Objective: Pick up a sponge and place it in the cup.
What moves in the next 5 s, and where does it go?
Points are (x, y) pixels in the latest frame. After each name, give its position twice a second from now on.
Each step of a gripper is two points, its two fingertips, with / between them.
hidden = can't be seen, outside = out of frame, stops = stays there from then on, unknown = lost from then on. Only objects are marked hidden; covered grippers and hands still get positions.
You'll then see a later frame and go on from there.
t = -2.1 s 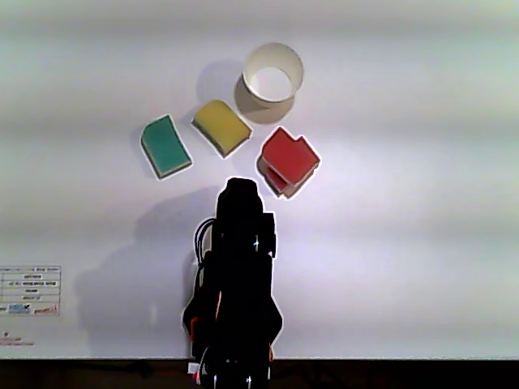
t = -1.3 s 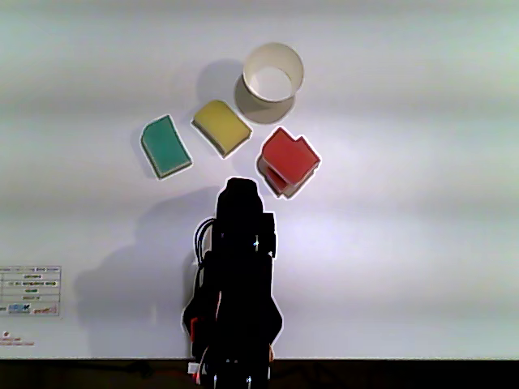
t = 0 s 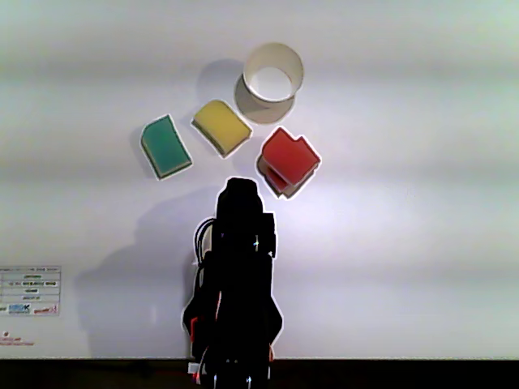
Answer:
black robot gripper: (237, 206)/(245, 206) (237, 206)/(245, 206) (237, 206)/(245, 206) (237, 206)/(245, 206) (237, 206)/(245, 206) (247, 192)/(255, 192) (259, 174)/(267, 175) (272, 156)/(280, 158) (284, 149)/(298, 153) (282, 153)/(307, 161) (275, 154)/(307, 164)

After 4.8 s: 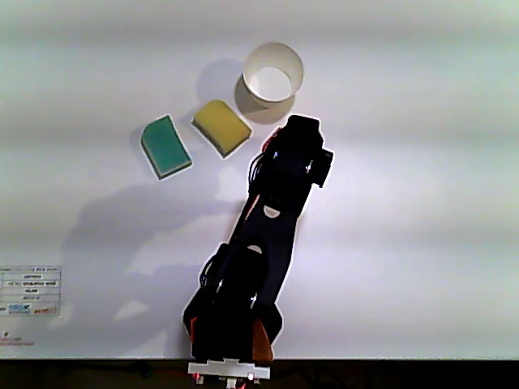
red sponge with rounded corner: (289, 157) (289, 157) (288, 152) (282, 134) (279, 136) (271, 116) (266, 57) (271, 45) hidden hidden hidden
white paper cup: (273, 75) (273, 75) (273, 75) (273, 75) (273, 75) (273, 75) (273, 75) (273, 77) (274, 88) (274, 97) (274, 98)
black robot gripper: (276, 156)/(307, 165) (275, 151)/(307, 162) (277, 144)/(307, 153) (278, 133)/(299, 139) (276, 136)/(296, 141) (271, 117)/(289, 121) (268, 59)/(287, 62) (272, 51)/(291, 54) (267, 65)/(291, 69) (262, 83)/(288, 87) (255, 118)/(272, 120)

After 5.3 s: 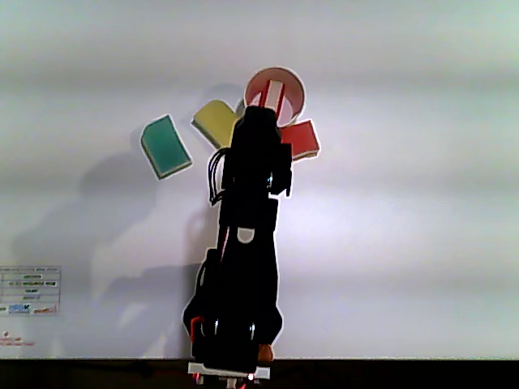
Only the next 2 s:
black robot gripper: (251, 139)/(263, 140) (246, 169)/(256, 170) (240, 200)/(249, 201) (240, 206)/(248, 207) (240, 206)/(248, 207)

